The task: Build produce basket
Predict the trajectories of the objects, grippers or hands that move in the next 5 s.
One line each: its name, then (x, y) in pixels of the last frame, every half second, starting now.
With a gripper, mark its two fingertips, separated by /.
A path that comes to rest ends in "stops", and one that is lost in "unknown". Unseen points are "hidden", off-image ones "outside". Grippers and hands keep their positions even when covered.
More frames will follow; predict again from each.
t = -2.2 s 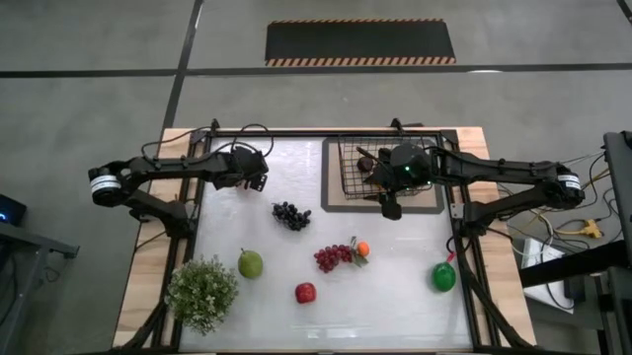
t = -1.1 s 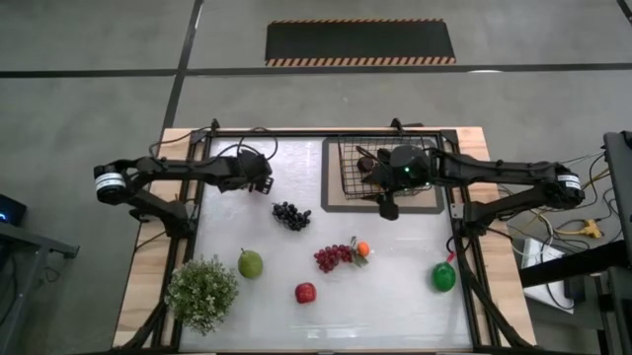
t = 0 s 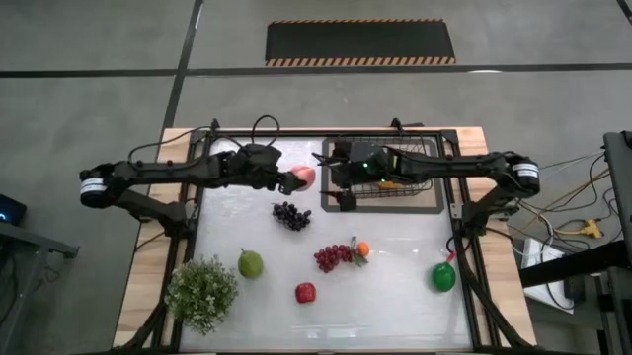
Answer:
pink peach: (302, 177) (308, 177) (312, 176) (312, 176) (316, 170) (319, 165) (324, 155) (340, 151) (368, 147) (377, 147) (380, 149)
robot's left gripper: (294, 178)/(304, 182) (304, 176)/(314, 180) (306, 176)/(316, 181) (306, 176)/(316, 184) (304, 169)/(314, 180) (307, 163)/(315, 176) (307, 156)/(314, 174) (301, 148)/(310, 166) (302, 149)/(311, 167) stops
robot's right gripper: (320, 190)/(318, 166) (314, 187)/(314, 163) (315, 185)/(315, 164) (315, 185)/(315, 165) (319, 181)/(321, 161) (321, 177)/(324, 157) (323, 163)/(330, 146) (340, 158)/(349, 144) (366, 153)/(379, 145) (372, 153)/(386, 147) (371, 156)/(386, 151)

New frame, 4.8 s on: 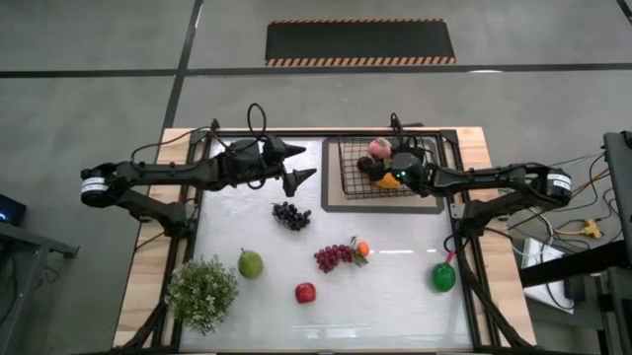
dark round fruit: (365, 165) (365, 165) (365, 165) (365, 165) (365, 165) (364, 166) (365, 171) (365, 173) (365, 173) (366, 175) (367, 177)
robot's right gripper: (373, 154)/(388, 149) (371, 156)/(388, 151) (372, 155)/(389, 150) (374, 153)/(391, 147) (373, 146)/(380, 141) (378, 151)/(378, 151) (382, 157)/(382, 157) (382, 154)/(383, 154) (373, 151)/(373, 150) (378, 158)/(379, 158) (381, 161)/(382, 161)

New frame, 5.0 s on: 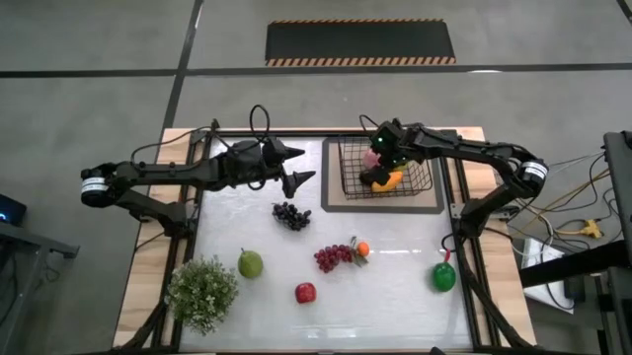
black grape bunch: (291, 216) (291, 216) (291, 216) (291, 216) (291, 216) (291, 216) (291, 216) (295, 217) (309, 205) stops
robot's left gripper: (305, 153)/(314, 171) (298, 182)/(304, 202) (292, 215)/(291, 236) (291, 222)/(290, 239) (292, 219)/(290, 234) (291, 220)/(290, 230) (290, 224)/(290, 226) (293, 222)/(293, 223) (305, 207)/(305, 207) (310, 202)/(310, 202) (311, 202)/(311, 202)
robot's right gripper: (381, 161)/(382, 161) (384, 155)/(384, 154) (381, 171)/(381, 170) (380, 182)/(380, 181) (380, 183)/(380, 182) (380, 183)/(380, 182) (380, 183)/(380, 182) (377, 183)/(377, 182) (364, 186)/(365, 184) (343, 200)/(343, 182) (327, 205)/(326, 185)

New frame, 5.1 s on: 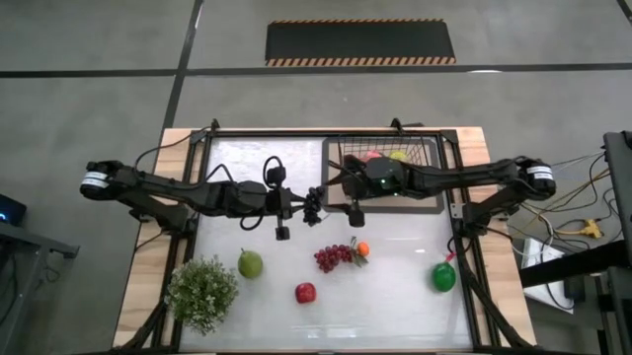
black grape bunch: (314, 206) (315, 209) (315, 209) (315, 209) (317, 207) (317, 207) (318, 208) (324, 202) (339, 183) (354, 164) (359, 159)
robot's right gripper: (325, 204)/(324, 185) (321, 201)/(319, 190) (325, 197)/(325, 191) (322, 213)/(318, 196) (318, 210)/(316, 199) (317, 206)/(317, 203) (317, 206)/(317, 203) (318, 205)/(317, 204) (321, 199)/(321, 199) (344, 157)/(344, 157) (358, 146)/(358, 146)

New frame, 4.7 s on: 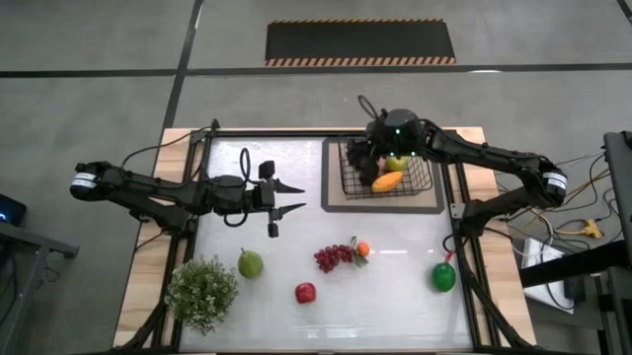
black grape bunch: (360, 157) (359, 160) (357, 163) (354, 165) stops
robot's left gripper: (305, 193)/(306, 202) (305, 193)/(306, 202) (307, 195)/(308, 203) (308, 195)/(309, 203) (307, 196)/(308, 204) (297, 205)/(299, 212) (270, 235)/(271, 242) (246, 246)/(248, 253) (240, 244)/(243, 262) (243, 247)/(245, 265) (244, 249)/(246, 263)
robot's right gripper: (352, 147)/(352, 147) (354, 151)/(354, 151) (352, 151)/(352, 151) (351, 151)/(355, 146) (354, 148)/(359, 142) (353, 163)/(356, 157) (351, 168)/(353, 162) stops

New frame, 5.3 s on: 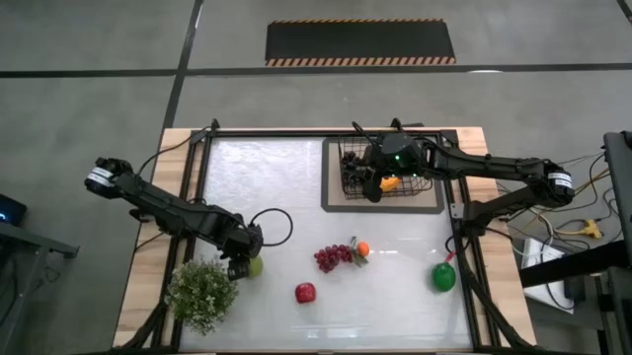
large green pear: (250, 263) (252, 263) (263, 256) (286, 233) (306, 214) (325, 206) (327, 206) (325, 207) (325, 205) (340, 185) (376, 151)
robot's left gripper: (245, 251)/(246, 262) (245, 253)/(246, 259) (256, 248)/(257, 254) (275, 224)/(276, 230) (296, 208)/(297, 214) (315, 201)/(315, 207) (319, 199)/(318, 206) (321, 197)/(321, 205) (323, 193)/(323, 202) (310, 181)/(311, 190) (308, 180)/(310, 189)
robot's right gripper: (352, 171)/(354, 166) (352, 171)/(354, 166) (347, 179)/(350, 165) (326, 201)/(326, 183) (316, 205)/(314, 188) (318, 209)/(317, 192) (323, 211)/(321, 195) (323, 208)/(322, 199) (324, 207)/(323, 199) (332, 185)/(333, 177) (375, 151)/(380, 144)

